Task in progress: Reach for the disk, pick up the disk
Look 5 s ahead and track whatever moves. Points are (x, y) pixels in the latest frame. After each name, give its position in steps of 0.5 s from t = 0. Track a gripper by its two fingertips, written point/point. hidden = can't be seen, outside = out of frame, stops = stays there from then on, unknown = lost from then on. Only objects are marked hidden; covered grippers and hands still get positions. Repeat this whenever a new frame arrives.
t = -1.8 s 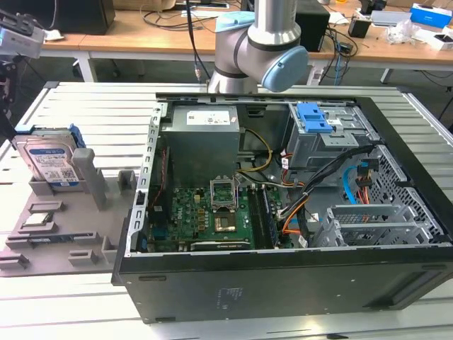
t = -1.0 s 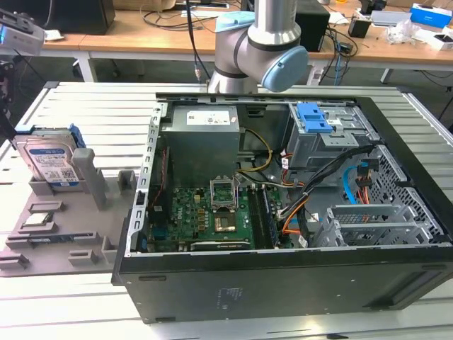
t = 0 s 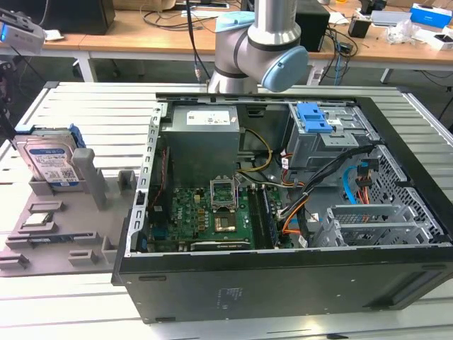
black two-finger gripper: (11, 145)/(15, 135) (11, 145)/(15, 135) (11, 145)/(15, 135) (11, 145)/(15, 135) (9, 145)/(15, 133) (4, 145)/(15, 129) (6, 139)/(18, 123) (8, 136)/(21, 119) (10, 136)/(23, 119) (11, 137)/(25, 120) (14, 141)/(27, 124)

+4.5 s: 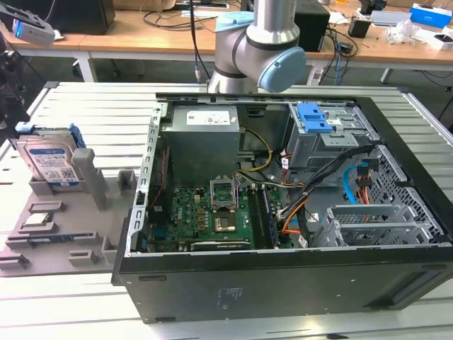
black two-finger gripper: (11, 137)/(25, 120) (14, 141)/(27, 124) (15, 143)/(28, 126) (15, 142)/(28, 125) (14, 139)/(27, 122) (18, 138)/(30, 121) (21, 139)/(33, 122) (24, 143)/(35, 126) (26, 146)/(38, 130) (29, 150)/(40, 134) (31, 153)/(42, 136)

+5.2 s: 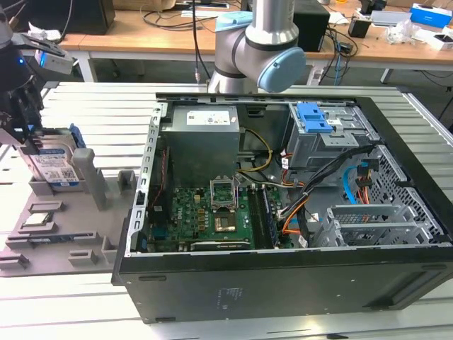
black two-finger gripper: (32, 154)/(42, 137) (33, 156)/(43, 139) (34, 157)/(44, 141) (35, 158)/(45, 142) (36, 158)/(45, 144) (38, 158)/(43, 147) (38, 158)/(43, 147) (38, 158)/(43, 147) (38, 158)/(43, 147) (36, 155)/(41, 144) (33, 150)/(39, 140)

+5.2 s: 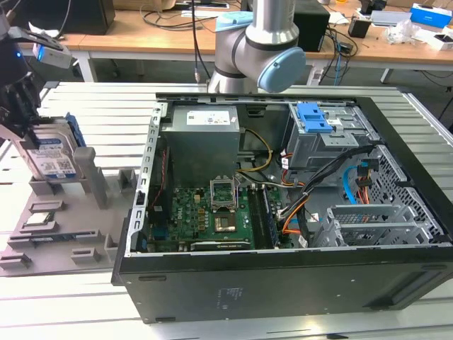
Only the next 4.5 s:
hard disk in blue caddy: (50, 151) (48, 146) (45, 140) (43, 134) (40, 127) (38, 120) (35, 112) (32, 104) (30, 97) (26, 89)
black two-finger gripper: (33, 149)/(38, 138) (30, 143)/(35, 133) (26, 137)/(32, 126) (22, 130)/(28, 120) (19, 123)/(24, 112) (14, 115)/(20, 104) (10, 107)/(16, 96) (5, 98)/(11, 87) (2, 93)/(8, 81) outside

